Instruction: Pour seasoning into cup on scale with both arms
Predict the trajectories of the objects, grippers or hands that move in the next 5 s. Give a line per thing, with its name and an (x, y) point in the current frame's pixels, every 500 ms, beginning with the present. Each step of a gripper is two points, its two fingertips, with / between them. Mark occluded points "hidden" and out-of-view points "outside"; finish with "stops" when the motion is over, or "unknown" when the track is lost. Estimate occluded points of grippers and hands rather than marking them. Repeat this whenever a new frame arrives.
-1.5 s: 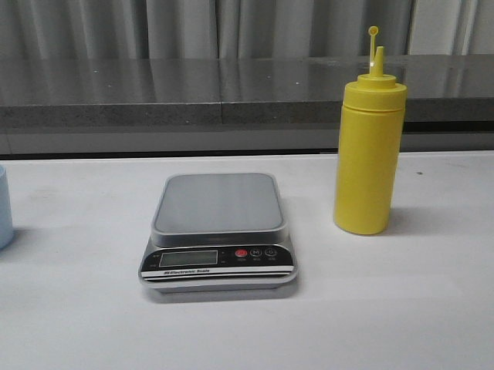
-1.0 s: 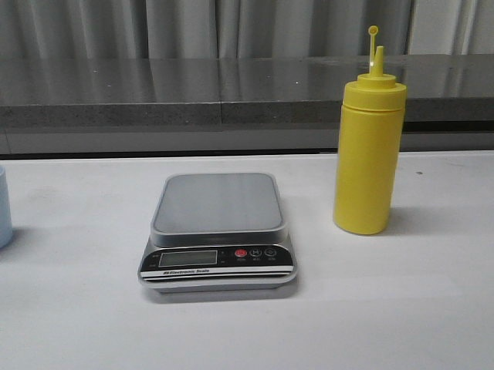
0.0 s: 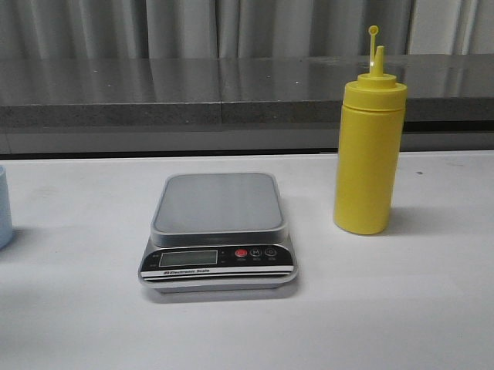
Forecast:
light blue cup: (0, 206) (0, 206) (0, 206) (0, 206) (0, 206) (22, 167) (111, 117) (202, 145) (213, 166) stops
robot's left gripper: outside outside outside outside outside outside (60, 73)/(62, 73) (174, 131)/(177, 131) (178, 144)/(181, 144) (161, 144)/(200, 142) (91, 37)/(141, 35)

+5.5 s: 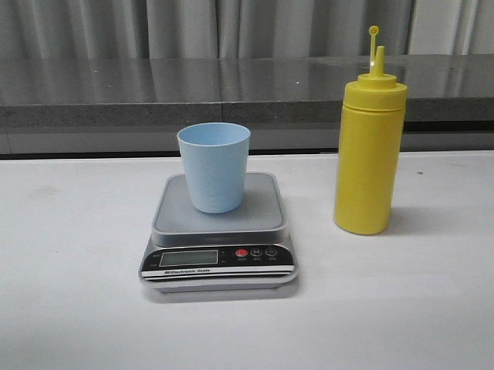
robot's right gripper: outside outside outside outside outside outside outside outside outside (441, 147)/outside (393, 161)/(446, 150)

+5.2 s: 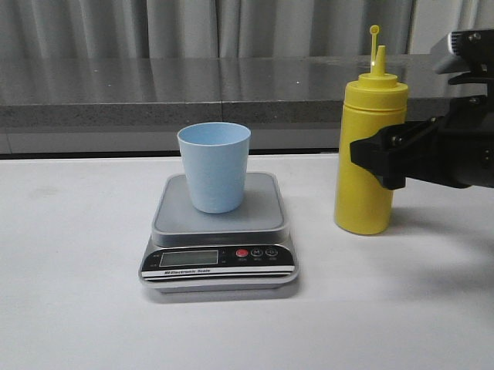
yellow squeeze bottle: (369, 150) (369, 149) (369, 148) (359, 127) (343, 92) (316, 89) (331, 106) (331, 99) (328, 87) (323, 91) (317, 91)
robot's right gripper: (375, 150)/(427, 139) (353, 147)/(400, 135) (356, 152)/(394, 143) (352, 113)/(391, 102) (329, 104)/(360, 78) (308, 109)/(327, 72) (330, 134)/(334, 91) (332, 120)/(328, 75) (333, 109)/(322, 63) (332, 114)/(315, 71) (321, 112)/(304, 69)

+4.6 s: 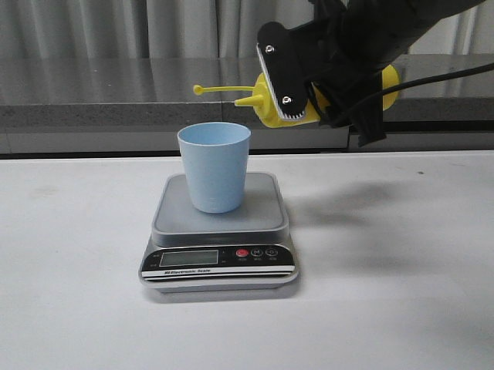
yellow squeeze bottle: (322, 93) (316, 90) (318, 93) (336, 90) (354, 86) (352, 112) (340, 143) (337, 152) stops
robot's right gripper: (329, 114)/(313, 71) (321, 112)/(307, 68) (312, 114)/(322, 72) (341, 54)/(374, 31) (346, 77)/(384, 68) (330, 113)/(365, 103) (324, 158)/(356, 144) (322, 159)/(353, 145) (316, 159)/(356, 142) (324, 167)/(365, 149) (381, 156)/(429, 141)

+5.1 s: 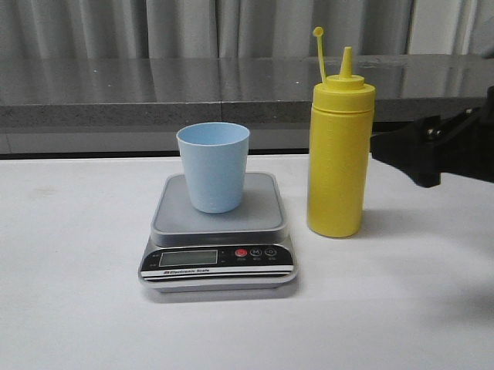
robot's right gripper: (398, 143)/(448, 129) outside outside stops

